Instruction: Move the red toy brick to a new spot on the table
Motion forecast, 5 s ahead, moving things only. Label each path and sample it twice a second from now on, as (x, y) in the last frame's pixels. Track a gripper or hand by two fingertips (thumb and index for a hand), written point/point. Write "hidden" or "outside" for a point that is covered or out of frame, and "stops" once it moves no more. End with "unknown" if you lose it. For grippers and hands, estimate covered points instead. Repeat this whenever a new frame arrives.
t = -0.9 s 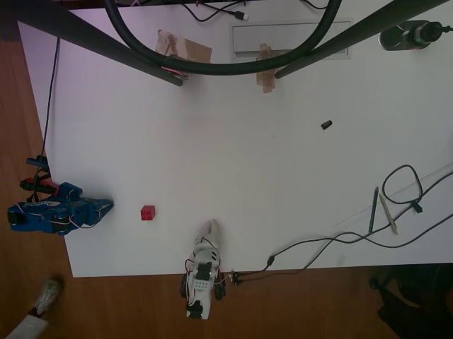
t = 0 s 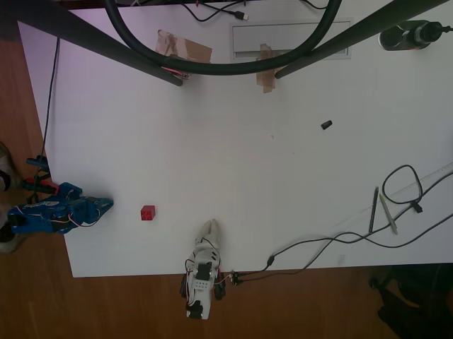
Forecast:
red toy brick: (148, 213) (148, 213) (148, 213) (148, 213) (148, 213) (148, 213) (148, 212) (147, 225) (121, 257) (94, 276) (91, 271)
human hand: outside outside outside outside outside outside outside (82, 2)/(98, 4) (52, 24)/(67, 26) (20, 49)/(35, 49) (18, 52)/(35, 52)
gripper: (116, 202)/(116, 202) (116, 202)/(116, 202) (116, 202)/(116, 202) (116, 203)/(116, 203) (125, 209)/(126, 205) (145, 220)/(149, 207) (150, 220)/(154, 207) (150, 221)/(153, 214) (123, 271)/(130, 267) (86, 276)/(95, 273) (81, 281)/(97, 276)

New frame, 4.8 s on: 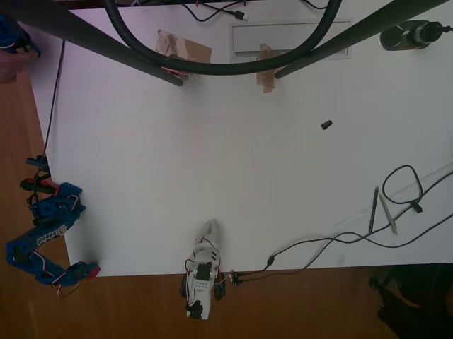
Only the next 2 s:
gripper: (83, 276)/(94, 273) (100, 290)/(113, 283) (119, 212)/(119, 212) (116, 201)/(116, 201) (116, 201)/(116, 201)

